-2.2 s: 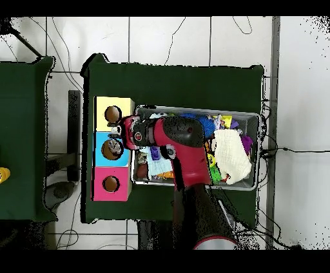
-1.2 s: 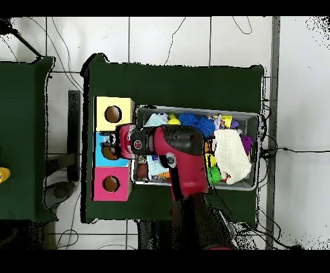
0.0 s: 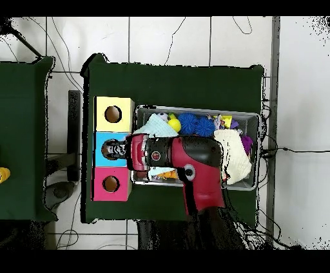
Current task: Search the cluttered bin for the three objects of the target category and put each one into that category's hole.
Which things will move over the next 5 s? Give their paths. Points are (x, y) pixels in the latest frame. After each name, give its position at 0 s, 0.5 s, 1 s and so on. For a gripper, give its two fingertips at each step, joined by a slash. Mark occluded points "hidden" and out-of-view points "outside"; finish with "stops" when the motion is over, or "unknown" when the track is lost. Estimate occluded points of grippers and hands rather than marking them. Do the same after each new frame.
small clear plastic bottle: (118, 150) (119, 151) (118, 153) (115, 153) (112, 153) (110, 154) (109, 153) (106, 153) (104, 153) hidden hidden
gripper: (113, 149)/(113, 155) (113, 151)/(114, 157) (113, 153)/(113, 158) (110, 153)/(111, 158) (108, 153)/(108, 158) (107, 154)/(107, 159) (106, 153)/(106, 158) (101, 152)/(101, 157) (99, 149)/(99, 161) (99, 148)/(99, 160) (103, 151)/(104, 163)

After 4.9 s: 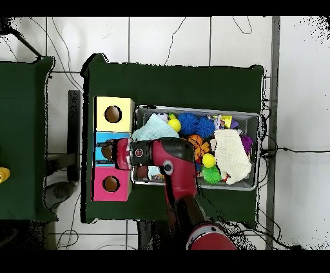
gripper: (101, 150)/(101, 162) (113, 152)/(115, 163) (134, 150)/(137, 160) (150, 150)/(154, 160) (165, 146)/(170, 155) (183, 140)/(189, 148) (194, 139)/(201, 147) (209, 134)/(216, 142) (223, 135)/(230, 143) (234, 140)/(241, 147) (234, 139)/(241, 146)

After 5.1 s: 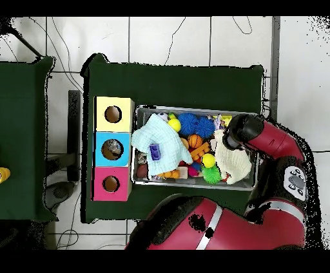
cream cloth: (232, 156) (232, 156) (231, 155) (229, 152) (226, 148) (224, 145) (219, 141) (211, 137) (201, 132) (193, 129) (188, 128)
gripper: (235, 139)/(239, 143) (237, 140)/(237, 140) (235, 136)/(235, 136) (232, 134)/(232, 134) (230, 130)/(230, 130) (230, 134)/(230, 134) (229, 137)/(229, 137) (230, 135)/(230, 135) (218, 131)/(218, 131) (204, 128)/(204, 128) (199, 126)/(203, 131)

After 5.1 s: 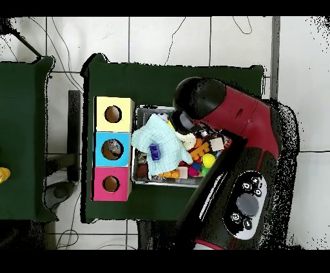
cream cloth: (187, 128) (190, 126) (193, 123) stops
gripper: (199, 126)/(203, 131) (199, 121)/(207, 131) (213, 122)/(221, 132) (232, 117)/(239, 127) (234, 116)/(240, 126) (230, 118)/(235, 127) (224, 126)/(229, 134) (221, 133)/(227, 142) (220, 133)/(226, 142) (219, 135)/(225, 143) (221, 139)/(227, 147)

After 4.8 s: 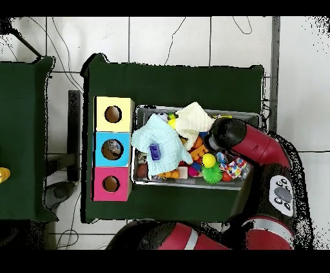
gripper: (220, 137)/(226, 146) (222, 142)/(228, 150) (222, 139)/(229, 147) (224, 136)/(230, 144) (235, 144)/(241, 152) (241, 153)/(247, 162) (234, 163)/(240, 171) (229, 165)/(235, 173) (226, 162)/(231, 170) (226, 162)/(231, 170) (226, 164)/(226, 164)

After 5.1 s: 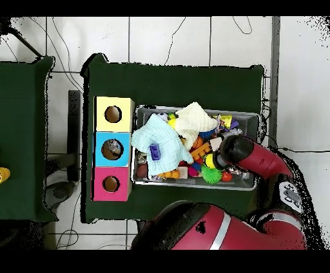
multicoloured polka-dot bow: (229, 165) (223, 160) (214, 154) (203, 149) (188, 144) (177, 141) stops
gripper: (226, 164)/(226, 164) (221, 157)/(221, 157) (212, 153)/(212, 153) (201, 145)/(201, 145) (186, 140)/(186, 140) (175, 134)/(176, 138) (178, 132)/(183, 141) (200, 135)/(203, 145) (224, 144)/(227, 154) (228, 149)/(232, 159) (227, 155)/(231, 164)

